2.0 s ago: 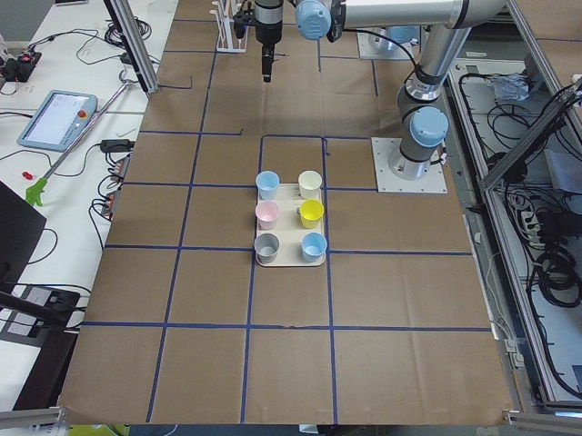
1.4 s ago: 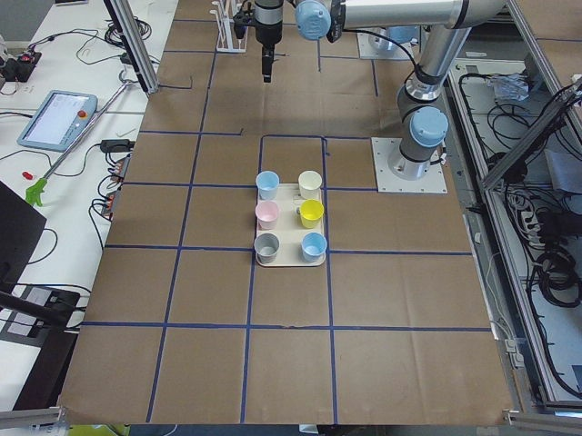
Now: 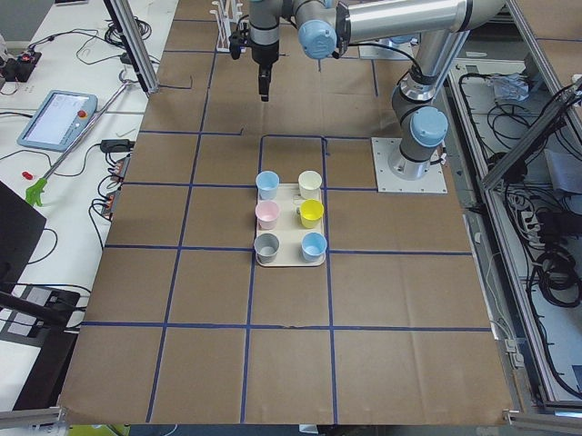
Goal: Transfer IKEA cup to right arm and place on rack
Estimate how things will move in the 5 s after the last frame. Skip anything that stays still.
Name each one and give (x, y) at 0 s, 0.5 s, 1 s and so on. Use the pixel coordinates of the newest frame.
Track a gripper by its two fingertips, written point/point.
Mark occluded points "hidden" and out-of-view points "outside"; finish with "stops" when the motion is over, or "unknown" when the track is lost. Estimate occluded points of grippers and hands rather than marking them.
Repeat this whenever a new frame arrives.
light blue cup: (267, 185) (267, 185) (267, 185) (267, 185) (267, 185) (268, 186) (269, 188) (269, 187) (257, 170) (246, 154) (229, 125)
robot's left gripper: (266, 104)/(268, 84) (265, 143)/(268, 121) (263, 159)/(265, 138) (267, 174)/(267, 154) (270, 181)/(269, 160) (273, 183)/(272, 163) (272, 183)/(272, 166) (273, 181)/(273, 179) (264, 175)/(264, 174) (249, 147)/(249, 146) (236, 121)/(236, 120)
robot's right gripper: outside outside outside outside outside outside outside outside outside (287, 0)/outside (273, 8)/(278, 2)

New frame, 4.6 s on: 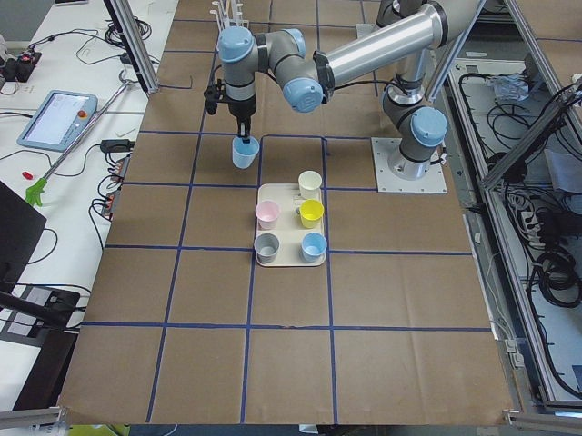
light blue cup: (245, 152) (226, 120) (215, 92) (222, 71) (230, 49) (236, 45) (241, 41) (243, 36) stops
robot's left gripper: (247, 143)/(247, 142) (233, 117)/(233, 116) (216, 78)/(216, 77) (226, 50)/(226, 49) (243, 45)/(244, 45) (250, 43)/(251, 43) (253, 36)/(253, 36) stops
robot's right gripper: (285, 1)/outside (272, 9)/(277, 4) (259, 3)/(268, 6) (253, 4)/(265, 16) (253, 6)/(264, 25) (250, 9)/(261, 30) (250, 11)/(262, 32) (251, 16)/(264, 36) (249, 19)/(261, 39) (244, 23)/(257, 43) (239, 25)/(252, 44)

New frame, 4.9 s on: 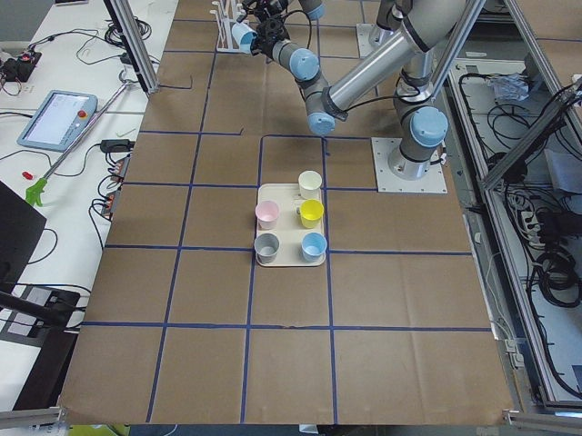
light blue cup: (243, 36) (243, 36) (243, 36) (243, 36) (244, 36) (245, 36) (246, 35) (235, 24) (224, 12) (216, 7) (208, 4)
robot's left gripper: (255, 35)/(256, 35) (255, 35)/(256, 35) (255, 35)/(256, 35) (255, 35)/(256, 35) (255, 35)/(256, 35) (251, 37)/(260, 32) (246, 42)/(266, 28) (236, 57)/(254, 41) (225, 83)/(238, 64) (225, 103)/(232, 82) (242, 94)/(245, 75)
robot's right gripper: (240, 25)/(253, 44) (238, 27)/(251, 46) (234, 28)/(248, 47) (233, 29)/(246, 48) (234, 33)/(244, 47) (234, 33)/(244, 47) (234, 32)/(243, 46) (229, 28)/(238, 40) (215, 8)/(222, 18) (205, 0)/(209, 1) outside

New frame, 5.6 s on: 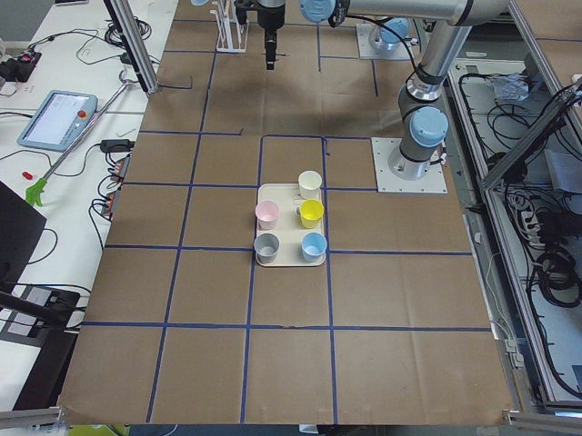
light blue cup: (199, 0) (202, 1) (204, 2) (207, 3) (210, 5) (213, 8) (214, 8) (214, 8) (214, 11) (215, 15) (216, 20)
robot's left gripper: (271, 70)/(270, 52) (280, 72)/(279, 54) (302, 106)/(300, 86) (319, 153)/(316, 132) (317, 169)/(315, 148) (311, 178)/(308, 157) (308, 182)/(307, 161) (307, 179)/(307, 159) (309, 182)/(309, 161) (309, 181)/(309, 165) (310, 177)/(310, 176)
robot's right gripper: outside outside outside (200, 3)/outside (205, 8)/(207, 0) stops

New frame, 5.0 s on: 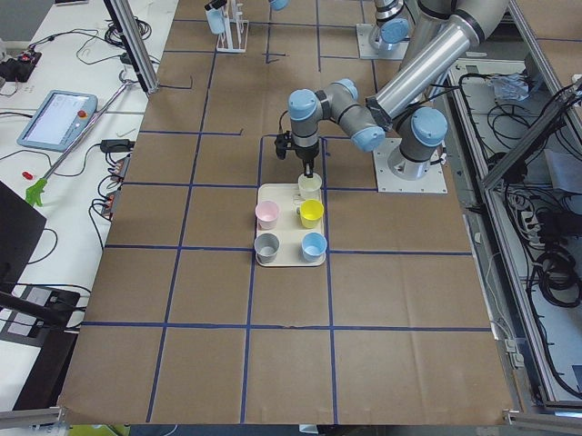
cream cup: (309, 186) (304, 183) (298, 180) (288, 172) (276, 163) (265, 154) (238, 124) (225, 97) (218, 74) (218, 57) (229, 49)
robot's left gripper: (310, 177)/(310, 176) (309, 176)/(309, 176) (300, 172)/(300, 172) (295, 166)/(295, 166) (294, 166)/(294, 165) (271, 148)/(271, 147) (243, 113)/(243, 112) (220, 83)/(220, 83) (220, 54)/(220, 54) (230, 51)/(231, 50) (240, 47)/(241, 46)
robot's right gripper: (208, 9)/outside (209, 10)/outside (209, 10)/outside outside outside outside outside outside/(235, 7) outside/(242, 15) outside/(245, 21) (238, 13)/(249, 34)

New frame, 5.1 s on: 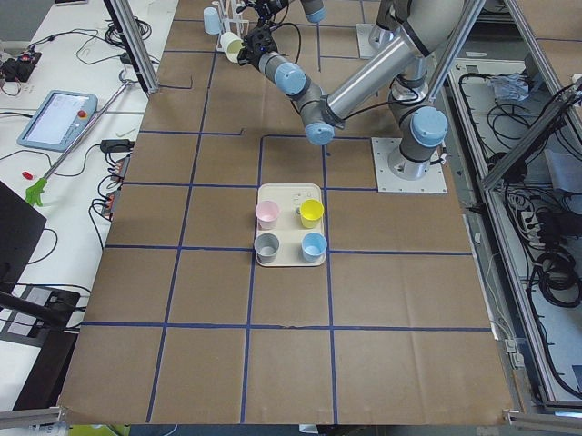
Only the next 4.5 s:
cream cup: (232, 47) (240, 42) (247, 37) stops
robot's left gripper: (244, 45)/(245, 45) (254, 43)/(255, 43) (259, 37)/(260, 36) (259, 36)/(260, 36) (260, 36)/(260, 36) (260, 36)/(260, 36) (260, 36)/(260, 35) (260, 35)/(260, 35) (260, 35)/(260, 35) (255, 36)/(264, 32)
robot's right gripper: (239, 15)/(250, 36) (240, 17)/(252, 39) (243, 23)/(256, 44) (244, 26)/(257, 46) (241, 30)/(254, 50) (241, 31)/(255, 50) (239, 29)/(253, 49) (239, 30)/(252, 49) (240, 34)/(250, 49) (240, 35)/(251, 49)

